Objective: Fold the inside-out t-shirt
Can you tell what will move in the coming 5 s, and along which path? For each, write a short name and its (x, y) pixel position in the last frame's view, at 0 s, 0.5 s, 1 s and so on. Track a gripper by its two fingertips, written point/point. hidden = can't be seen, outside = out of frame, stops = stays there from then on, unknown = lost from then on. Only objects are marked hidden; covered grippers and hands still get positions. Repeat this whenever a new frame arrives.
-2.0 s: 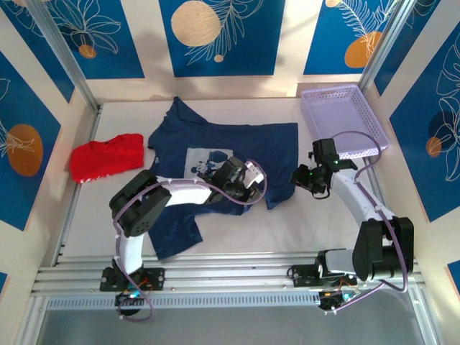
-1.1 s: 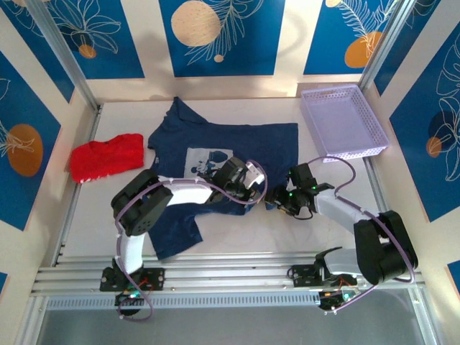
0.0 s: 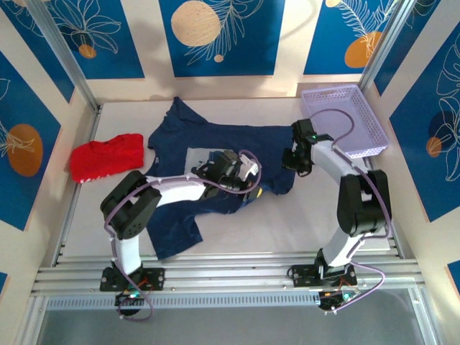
navy t-shirt: (208, 169) (208, 169) (208, 169) (208, 169) (208, 168) (216, 176) stops
robot's left gripper: (260, 191)/(260, 191) (257, 191)/(257, 191) (259, 190)/(259, 190) (259, 191)/(259, 191) (266, 190)/(266, 190) (274, 208)/(274, 208) (269, 214)/(273, 218) (267, 213)/(271, 217) (267, 213)/(271, 217) (263, 208)/(268, 212) (234, 189)/(240, 193)
robot's right gripper: (286, 166)/(292, 168) (275, 184)/(287, 186) (269, 188)/(280, 189) (285, 186)/(285, 186) (298, 170)/(298, 170) (308, 195)/(313, 198) (297, 206)/(306, 214) (294, 204)/(302, 211) (297, 204)/(300, 207) (302, 201)/(302, 202) (296, 189)/(296, 190)

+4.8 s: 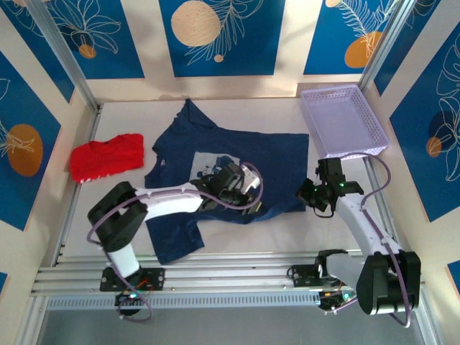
navy t-shirt: (218, 178) (216, 176) (216, 176) (215, 175) (215, 175) (215, 168) (215, 161) (214, 162) (211, 173) (204, 167) (209, 168)
robot's left gripper: (253, 199)/(258, 203) (187, 203)/(200, 205) (147, 246)/(163, 241) (158, 249)/(166, 247) (162, 239)/(162, 239) (151, 127)/(151, 127) (75, 58)/(75, 58) (135, 51)/(135, 51) (182, 109)/(196, 109) (162, 138)/(178, 134) (160, 134)/(175, 130)
robot's right gripper: (300, 196)/(300, 196) (291, 183)/(291, 183) (290, 177)/(290, 177) (291, 178)/(291, 178) (296, 177)/(296, 177) (323, 117)/(323, 117) (386, 89)/(386, 89) (348, 77)/(348, 77) (282, 124)/(290, 126) (271, 154)/(278, 156) (302, 175)/(307, 177)

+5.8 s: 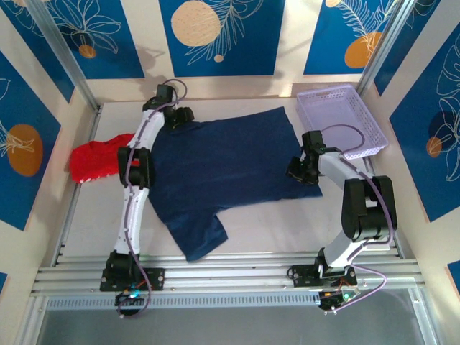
robot's left gripper: (178, 124)/(191, 119) (186, 115)/(197, 109) (179, 100)/(194, 93) (183, 169)/(200, 163) (173, 195)/(191, 189) (174, 190)/(193, 186) (180, 188)/(199, 185) (178, 190)/(197, 188) (166, 228)/(186, 227) (174, 246)/(186, 245) (178, 246)/(178, 246)
robot's right gripper: (290, 174)/(297, 177) (283, 191)/(289, 194) (282, 185)/(291, 189) (286, 184)/(296, 189) (287, 187)/(296, 192) (292, 186)/(303, 192) (308, 197)/(318, 204) (310, 200)/(315, 203) (313, 199)/(313, 199) stops

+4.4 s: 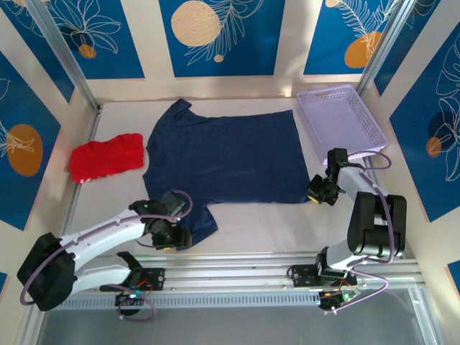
navy t-shirt: (218, 163) (218, 163) (220, 159) (221, 155) (221, 151) (222, 148) stops
robot's left gripper: (172, 246)/(186, 245) (177, 248)/(178, 247) (172, 217)/(172, 217) (171, 176)/(171, 176) (167, 152)/(167, 152) (166, 146)/(166, 146) (162, 146)/(162, 146) (164, 142)/(164, 142) (166, 142)/(166, 142) (162, 142)/(170, 138) (165, 155)/(175, 149)
robot's right gripper: (312, 197)/(313, 197) (312, 197)/(312, 197) (314, 191)/(314, 191) (314, 170)/(314, 170) (310, 162)/(310, 162) (307, 157)/(307, 157) (304, 149)/(304, 149) (302, 146)/(303, 146) (300, 145)/(300, 145) (293, 137)/(299, 138) (275, 142)/(283, 143)

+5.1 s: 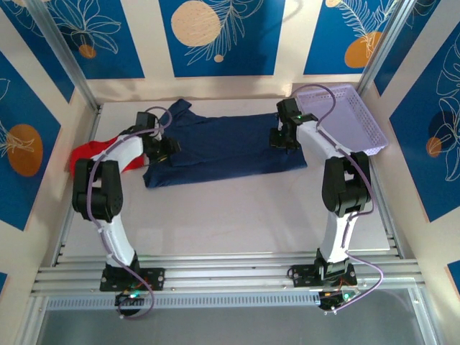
robot's left gripper: (167, 156)/(177, 151) (173, 157)/(180, 154) (180, 143)/(183, 141) (169, 153)/(180, 149) (157, 174)/(167, 169) (156, 176)/(167, 170) (157, 176)/(167, 170) (157, 176)/(167, 170) (157, 176)/(167, 170) (156, 176)/(166, 170) (164, 160)/(175, 154)
robot's right gripper: (274, 143)/(282, 144) (275, 146)/(283, 146) (277, 148)/(285, 148) (256, 146)/(265, 147) (191, 151)/(198, 150) (177, 152)/(185, 151) (183, 152)/(187, 151) (191, 143)/(192, 143) (200, 134)/(202, 134) (214, 133)/(221, 135) (260, 145)/(269, 146)

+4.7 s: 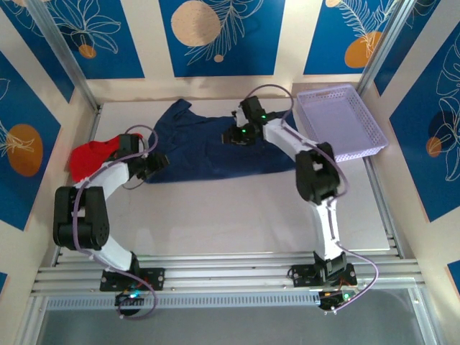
navy t-shirt: (221, 144) (221, 144) (224, 154) (225, 165) (224, 171) (224, 174) (225, 175) (226, 177) (225, 181) (225, 185) (224, 189)
robot's left gripper: (155, 170)/(165, 163) (167, 162)/(178, 157) (163, 177)/(174, 172) (161, 197)/(173, 192) (174, 170)/(185, 165) (169, 180)/(181, 176) (157, 178)/(170, 174) (171, 186)/(183, 182) (166, 202)/(178, 198) (163, 163)/(177, 159) (177, 139)/(191, 139)
robot's right gripper: (225, 141)/(233, 141) (280, 157)/(288, 158) (293, 172)/(299, 173) (297, 192)/(304, 194) (284, 174)/(290, 177) (291, 179)/(296, 182) (294, 184)/(298, 186) (293, 185)/(298, 187) (296, 195)/(300, 197) (287, 177)/(296, 179) (279, 172)/(289, 175)

